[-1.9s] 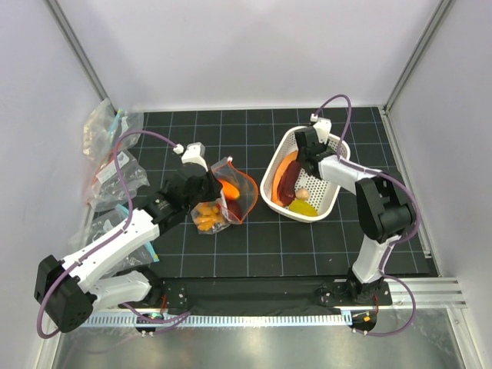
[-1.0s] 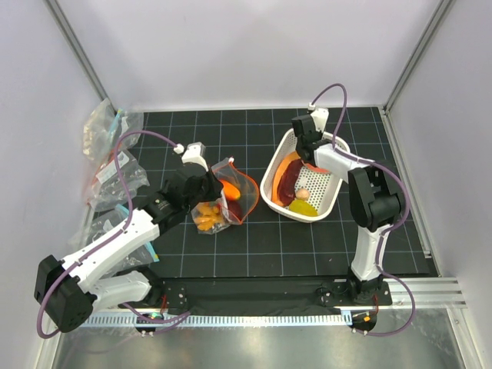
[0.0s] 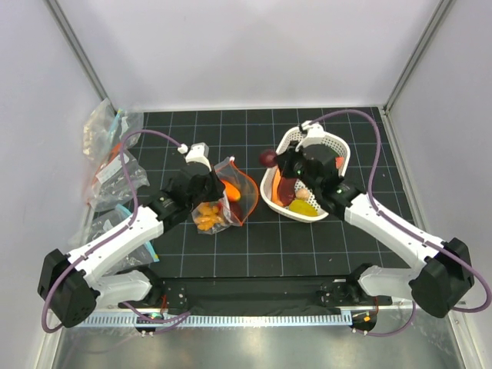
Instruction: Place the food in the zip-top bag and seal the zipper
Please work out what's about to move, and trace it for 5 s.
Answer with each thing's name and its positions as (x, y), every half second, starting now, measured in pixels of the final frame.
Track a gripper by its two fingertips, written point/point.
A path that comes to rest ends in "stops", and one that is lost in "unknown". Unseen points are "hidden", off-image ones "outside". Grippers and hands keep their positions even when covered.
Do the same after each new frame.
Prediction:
round dark red fruit: (268, 158) (248, 176) (239, 181) (245, 206) (239, 208) (235, 208) (236, 210) (238, 214) stops
orange mango: (229, 190) (230, 191) (230, 191) (239, 191) (233, 188) (227, 186) (228, 190) (232, 194) stops
robot's left gripper: (223, 185)/(223, 185) (224, 186)/(224, 186) (225, 185)/(225, 185) (234, 188)/(234, 188) (224, 184)/(224, 184) (220, 183)/(220, 183) (222, 186)/(222, 186) (223, 187)/(223, 187) stops
robot's right gripper: (277, 158)/(278, 157) (257, 176)/(257, 176) (249, 180)/(249, 180) (240, 193)/(240, 193) (236, 191)/(236, 191) (228, 195)/(228, 195) (231, 194)/(240, 186) (271, 169)/(282, 166) (304, 156)/(317, 159) (302, 162)/(326, 173) (304, 161)/(327, 173)

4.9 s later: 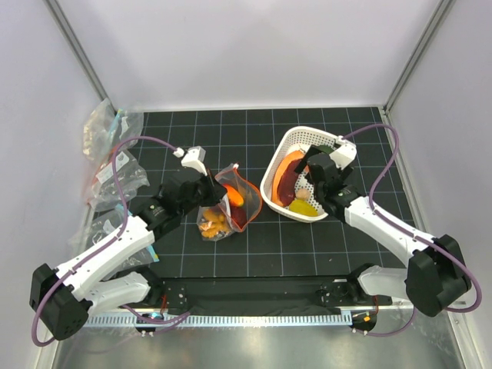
white perforated basket: (305, 174) (305, 174) (306, 174) (310, 174) (312, 174) stops
dark green avocado: (326, 152) hidden hidden hidden hidden (327, 152) (327, 151) (319, 135) (274, 164) (244, 189) (243, 200)
watermelon slice: (321, 165) (321, 165) (320, 167) (323, 185) (324, 186) (327, 187) (327, 187) (327, 187) hidden (327, 187) (327, 187)
orange papaya slice: (283, 176) (283, 176) (284, 175) (288, 174) (290, 174) stops
long maroon food piece: (289, 182) (289, 182) (290, 182) (294, 180) (295, 180) stops
robot's right gripper: (304, 161)/(328, 174) (311, 140)/(327, 152) (309, 135)/(324, 149) (317, 142)/(331, 158) (330, 142)/(341, 161) (326, 143)/(336, 162) (324, 144)/(334, 160) (319, 125)/(333, 139) (263, 166)/(281, 165) (232, 196)/(251, 184) (229, 197)/(252, 182)

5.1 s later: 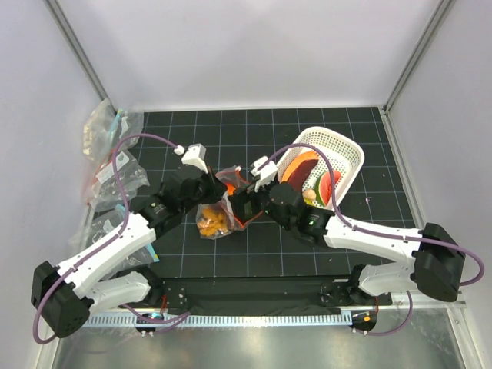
clear zip-top bag with orange zipper: (226, 203) (221, 199) (211, 198) (233, 193) (237, 192) (242, 198) (243, 201) (243, 202) (244, 204) (243, 204) (239, 204)
dark green avocado: (243, 202) (238, 200) (227, 197) (239, 199) (232, 192) (235, 197) hidden hidden hidden hidden hidden
orange mango: (231, 192) (223, 189) (210, 187) (235, 181) (243, 179) (245, 188) (246, 191) (246, 193) (247, 195) (246, 195) (242, 194)
robot's left gripper: (225, 186)/(225, 186) (216, 183)/(216, 183) (204, 182)/(205, 182) (222, 185)/(222, 185) (222, 184)/(223, 184) (223, 185)/(224, 185) (237, 191)/(239, 191) (228, 186)/(239, 186) (223, 185)/(241, 185) (227, 188)/(242, 188) (233, 188)/(233, 188)
robot's right gripper: (229, 196)/(253, 181) (245, 183)/(259, 177) (237, 192)/(249, 187) (245, 187)/(246, 187) (254, 182)/(254, 182) (249, 186)/(249, 186) (240, 193)/(240, 193) (237, 195)/(239, 194) (234, 198)/(236, 196) (231, 201)/(233, 199) (229, 204)/(243, 190)

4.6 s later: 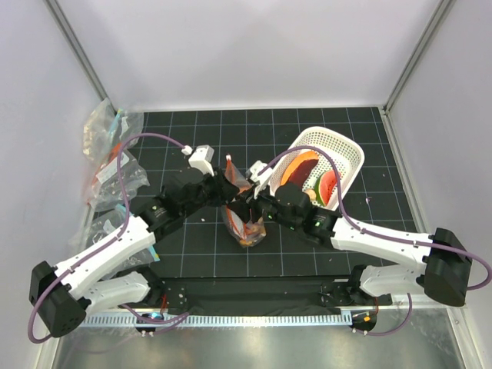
clear zip-top bag with orange zipper: (243, 204) (237, 204) (232, 204) (231, 209) (240, 220) (242, 222) (243, 226) (243, 231) (246, 237) (250, 242) (249, 240)
round dark red fruit: hidden hidden (234, 226) (236, 230) (240, 239) (241, 241) (242, 246) (243, 253) (245, 259) (246, 263) (244, 259)
orange mango: (245, 195) (240, 193) (235, 192) (236, 197) (250, 207) (253, 209) (255, 213) (257, 217) (262, 223) (271, 230) (270, 228)
robot's left gripper: (232, 189)/(238, 189) (233, 188)/(233, 188) (229, 191)/(230, 191) (228, 195)/(228, 195) (239, 204)/(239, 204) (242, 209)/(242, 209) (244, 211)/(244, 211) (248, 222)/(248, 222) (246, 223)/(246, 223) (249, 230)/(249, 230) (246, 226)/(246, 226)
robot's right gripper: (228, 205)/(235, 197) (235, 196)/(251, 183) (255, 178)/(274, 172) (252, 181)/(266, 180) (255, 176)/(273, 177) (269, 173)/(284, 173) (259, 185)/(269, 173) (260, 198)/(264, 180) (259, 206)/(259, 183) (261, 204)/(261, 186) (260, 196)/(260, 196)

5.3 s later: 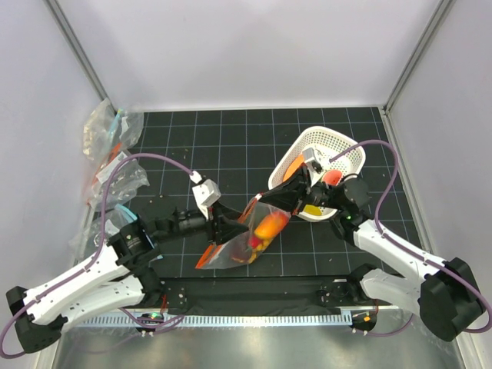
clear zip-top bag with orange zipper: (248, 236) (246, 241) (241, 241) (239, 242) (238, 243) (237, 245) (237, 246) (235, 245) (236, 244) (239, 243) (242, 241)
orange mango: (271, 225) (267, 226) (264, 226) (263, 228) (262, 230) (261, 230) (261, 231) (261, 231) (262, 230) (263, 229) (264, 226)
robot's left gripper: (244, 215)/(249, 227) (244, 212)/(249, 220) (244, 214)/(244, 214) (241, 210)/(245, 216) (240, 205)/(244, 211) (238, 202)/(242, 209) (239, 201)/(244, 210) (240, 204)/(240, 204) (242, 204)/(242, 204) (244, 203)/(245, 205) (244, 206)/(248, 211)
robot's right gripper: (259, 197)/(259, 197) (250, 202)/(250, 202) (249, 209)/(250, 199) (245, 205)/(245, 205) (243, 207)/(243, 207) (239, 208)/(239, 208) (239, 209)/(239, 209) (240, 208)/(240, 208) (245, 207)/(245, 207) (250, 204)/(250, 204) (250, 200)/(250, 200)

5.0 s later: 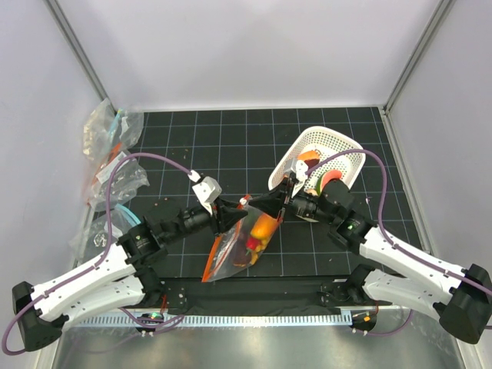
clear zip-top bag with orange zipper: (242, 241) (241, 240) (240, 240) (239, 240) (239, 241) (249, 233) (263, 217) (276, 212) (285, 210) (288, 209) (272, 204)
round dark red fruit: (241, 256) (237, 256) (234, 257) (234, 257) (236, 258) (244, 251) (247, 234) (256, 231) (264, 229) (266, 227) (250, 218)
dark green avocado: (247, 227) (245, 227) (246, 226) (245, 227) (245, 227) (254, 222) (267, 211) (276, 208) (285, 207) (290, 207) (278, 202)
orange mango: (264, 225) (264, 228) (264, 231) (264, 231) (263, 229) (272, 225) (285, 218) (295, 218) (305, 219) (308, 220) (292, 218)
robot's left gripper: (244, 206)/(248, 211) (243, 205)/(247, 211) (239, 201)/(246, 211) (237, 199)/(243, 207) (241, 204)/(242, 205) (248, 204)/(248, 205) (248, 206)/(249, 207) (248, 206)/(249, 206) (248, 206)/(248, 207) (245, 204)/(245, 204) (222, 191)/(223, 192)
robot's right gripper: (250, 200)/(250, 200) (247, 202)/(247, 202) (246, 203)/(246, 203) (244, 205)/(244, 205) (244, 204)/(244, 204) (258, 195)/(258, 195) (286, 176)/(286, 176) (307, 170)/(307, 170) (327, 169)/(327, 169) (333, 170)/(333, 170) (315, 172)/(315, 172)

